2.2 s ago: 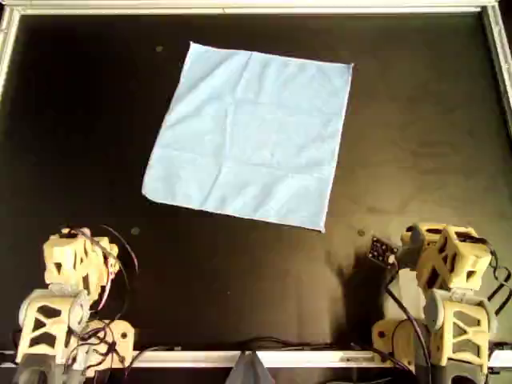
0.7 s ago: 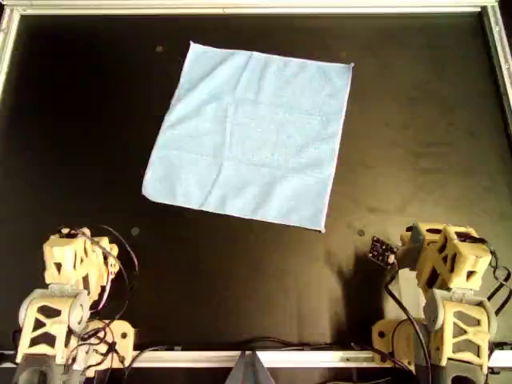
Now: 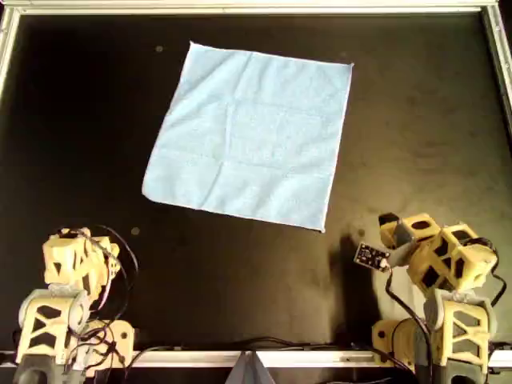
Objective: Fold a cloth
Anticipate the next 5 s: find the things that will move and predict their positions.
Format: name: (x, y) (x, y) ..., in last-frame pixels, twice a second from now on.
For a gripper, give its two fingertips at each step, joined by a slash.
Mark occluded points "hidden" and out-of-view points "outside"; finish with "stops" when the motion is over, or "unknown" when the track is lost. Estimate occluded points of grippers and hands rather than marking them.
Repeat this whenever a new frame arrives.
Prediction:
left gripper: (98, 251)/(94, 251) (104, 202)/(100, 205) (110, 207)/(106, 211) (131, 222)/(125, 222) (140, 218)/(130, 214) (147, 209)/(135, 200) (153, 199)/(142, 189) (155, 194)/(145, 184) (154, 192)/(148, 187) (156, 194)/(151, 190) (158, 196)/(155, 194)
right gripper: (379, 219)/(382, 215) (378, 216)/(381, 210) (371, 218)/(378, 205) (339, 233)/(341, 217) (322, 233)/(320, 218) (318, 235)/(316, 221) (316, 224)/(314, 209) (314, 208)/(310, 190) (314, 208)/(311, 191) (316, 206)/(314, 195) (317, 204)/(318, 198)

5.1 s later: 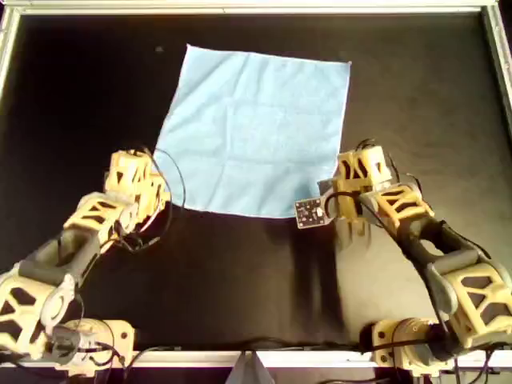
light blue cloth: (251, 134) (246, 141) (242, 146) (243, 129) (244, 120) (244, 113) (244, 108) stops
left gripper: (158, 197)/(155, 194) (152, 207)/(149, 205) (146, 216)/(143, 213) (156, 174)/(153, 171) (164, 127)/(161, 125) (166, 102)/(162, 99) (166, 80)/(162, 78) (167, 80)/(161, 76) (169, 81)/(159, 74) (143, 79)/(129, 74) (76, 106)/(55, 104)
right gripper: (318, 203)/(318, 199) (324, 207)/(325, 203) (330, 208)/(330, 204) (324, 165)/(325, 161) (317, 127)/(318, 123) (309, 100)/(310, 96) (312, 81)/(314, 77) (317, 80)/(320, 72) (322, 79)/(326, 67) (323, 77)/(328, 64) (392, 40)/(402, 21)

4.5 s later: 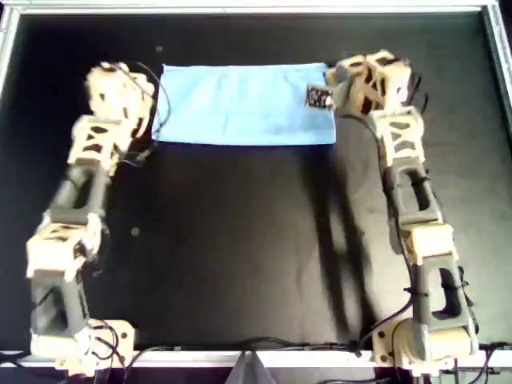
left gripper: (143, 79)/(129, 74) (76, 106)/(55, 104) (83, 176)/(62, 181) (104, 183)/(88, 190) (116, 198)/(102, 204) (123, 215)/(110, 212) (138, 202)/(126, 195) (158, 172)/(146, 164) (168, 152)/(155, 144) (171, 142)/(159, 134) (170, 139)/(162, 134)
right gripper: (323, 77)/(328, 64) (392, 40)/(402, 21) (450, 187)/(465, 170) (414, 203)/(424, 187) (392, 216)/(401, 201) (366, 208)/(374, 192) (343, 187)/(350, 172) (329, 164)/(335, 151) (323, 151)/(328, 138) (318, 142)/(323, 127) (317, 138)/(321, 129)

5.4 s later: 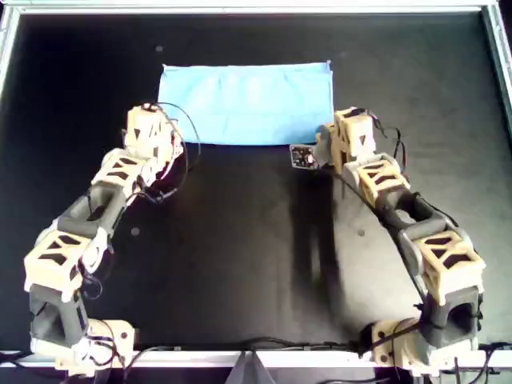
light blue cloth: (245, 106) (245, 113) (245, 120) (247, 131) (251, 155) (254, 168) stops
left gripper: (167, 138)/(164, 136) (166, 148)/(163, 145) (165, 157)/(162, 154) (164, 170)/(160, 168) (162, 198)/(159, 195) (162, 214)/(158, 211) (164, 217)/(153, 209) (156, 220)/(142, 210) (142, 212)/(129, 207) (127, 201)/(114, 202) (113, 190)/(100, 197)
right gripper: (317, 137)/(319, 133) (319, 144)/(322, 140) (322, 151)/(324, 147) (326, 161)/(328, 157) (334, 182)/(337, 178) (338, 198)/(340, 193) (341, 201)/(346, 187) (347, 205)/(354, 189) (353, 207)/(361, 191) (360, 208)/(368, 194) (367, 210)/(375, 196)

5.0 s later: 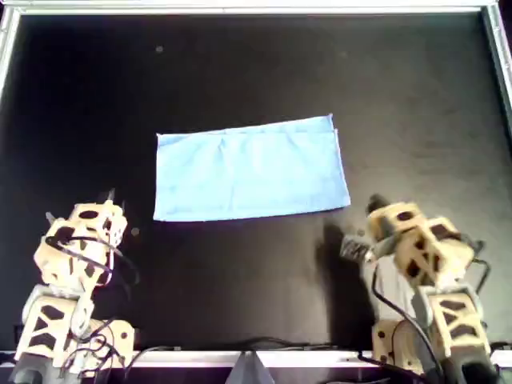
light blue cloth: (252, 171) (252, 171) (252, 171) (252, 171) (252, 171) (252, 171) (252, 171) (245, 171) (235, 171) (225, 171) (213, 172)
right gripper: (367, 210)/(375, 196) (354, 222)/(355, 207) (345, 219)/(345, 204) (342, 211)/(342, 197) (336, 207)/(335, 193) (332, 204)/(331, 194) (334, 202)/(334, 197) (314, 196)/(315, 192) (278, 187)/(280, 183) (243, 177)/(244, 173) (201, 172)/(202, 168)

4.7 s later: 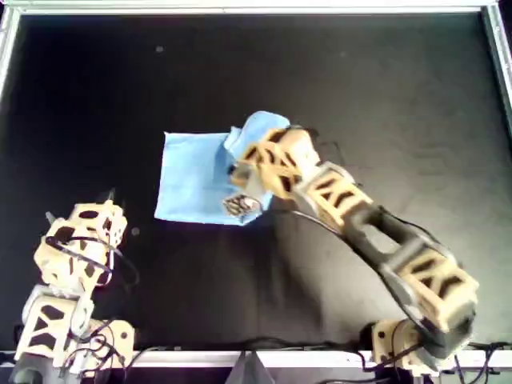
light blue cloth: (221, 171) (208, 173) stops
left gripper: (113, 189)/(100, 197) (113, 189)/(100, 197) (113, 189)/(100, 197) (113, 189)/(100, 197) (113, 189)/(100, 197) (113, 189)/(100, 197) (113, 191)/(103, 199) (101, 237)/(94, 239) (96, 258)/(92, 258) stops
right gripper: (229, 173)/(230, 169) (182, 171)/(184, 167) (176, 194)/(178, 190) (178, 198)/(173, 188) (260, 140)/(261, 124) (377, 182)/(381, 168) (405, 215)/(411, 203) (395, 224)/(399, 215) (398, 223)/(401, 215) (406, 216)/(410, 209) (420, 196)/(423, 191)

